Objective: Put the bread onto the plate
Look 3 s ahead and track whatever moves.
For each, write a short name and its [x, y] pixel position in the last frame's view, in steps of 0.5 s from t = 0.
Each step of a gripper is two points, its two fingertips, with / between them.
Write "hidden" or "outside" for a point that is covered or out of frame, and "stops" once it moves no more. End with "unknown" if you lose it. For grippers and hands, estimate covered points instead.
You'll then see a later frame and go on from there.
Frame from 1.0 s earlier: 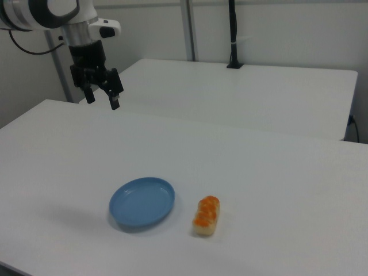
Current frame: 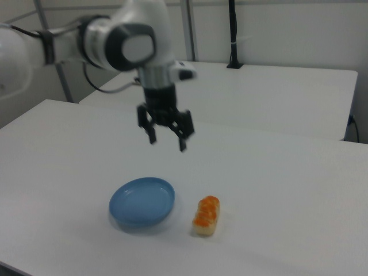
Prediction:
orange-topped bread roll: [206, 216] [206, 215] [201, 208] [196, 201] [182, 198] [161, 198] [140, 198]
gripper: [181, 149]/[154, 143] [222, 211]/[193, 206] [222, 222]/[194, 216] [213, 220]/[204, 219] [172, 193]/[164, 192] [146, 195]/[136, 194] [154, 193]/[129, 190]

